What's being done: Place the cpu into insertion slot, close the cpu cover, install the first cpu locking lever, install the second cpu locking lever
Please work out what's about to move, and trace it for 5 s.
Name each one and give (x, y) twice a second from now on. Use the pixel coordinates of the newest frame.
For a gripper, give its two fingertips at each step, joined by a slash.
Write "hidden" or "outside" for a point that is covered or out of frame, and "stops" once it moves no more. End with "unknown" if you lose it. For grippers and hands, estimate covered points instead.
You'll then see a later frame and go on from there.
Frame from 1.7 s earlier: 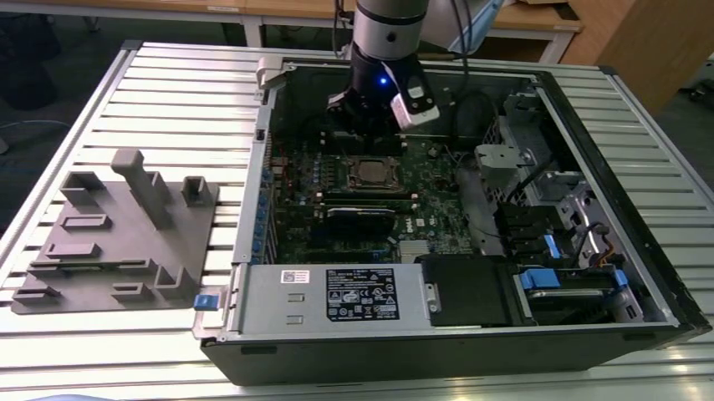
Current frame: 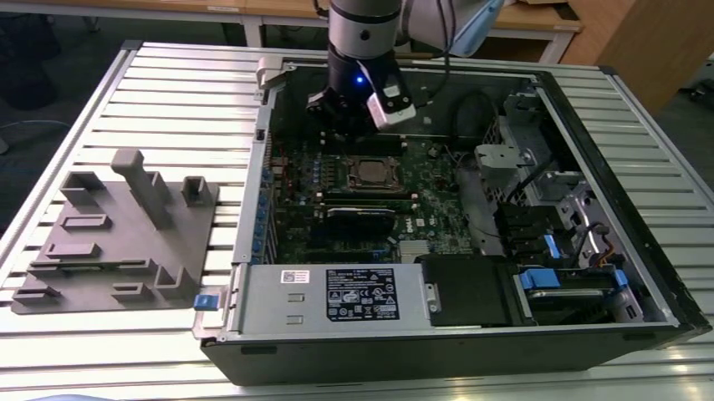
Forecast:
gripper: (350, 150)/(350, 150) (345, 150)/(344, 150) (344, 150)/(344, 150) (344, 149)/(344, 149) (343, 148)/(343, 148) (340, 145)/(339, 145) (337, 143)/(337, 143) (333, 143)/(333, 143) (329, 143)/(329, 143) (328, 139)/(328, 139) (326, 138)/(326, 138)

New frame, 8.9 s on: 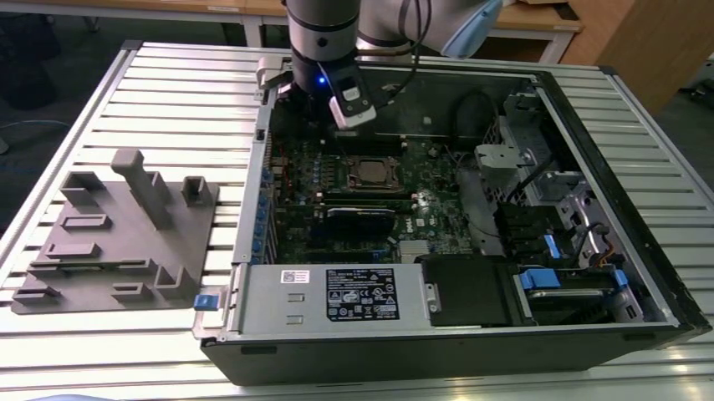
metal cpu locking lever: (340, 146) (340, 146) (340, 146) (341, 145) (344, 144) (348, 144) (354, 145) (358, 146) (360, 146) stops
gripper: (324, 133)/(323, 133) (324, 132)/(323, 132) (325, 132)/(325, 132) (329, 132)/(328, 132) (335, 132)/(334, 132) (341, 132)/(340, 132) (346, 132)/(346, 132) (350, 132)/(349, 132) stops

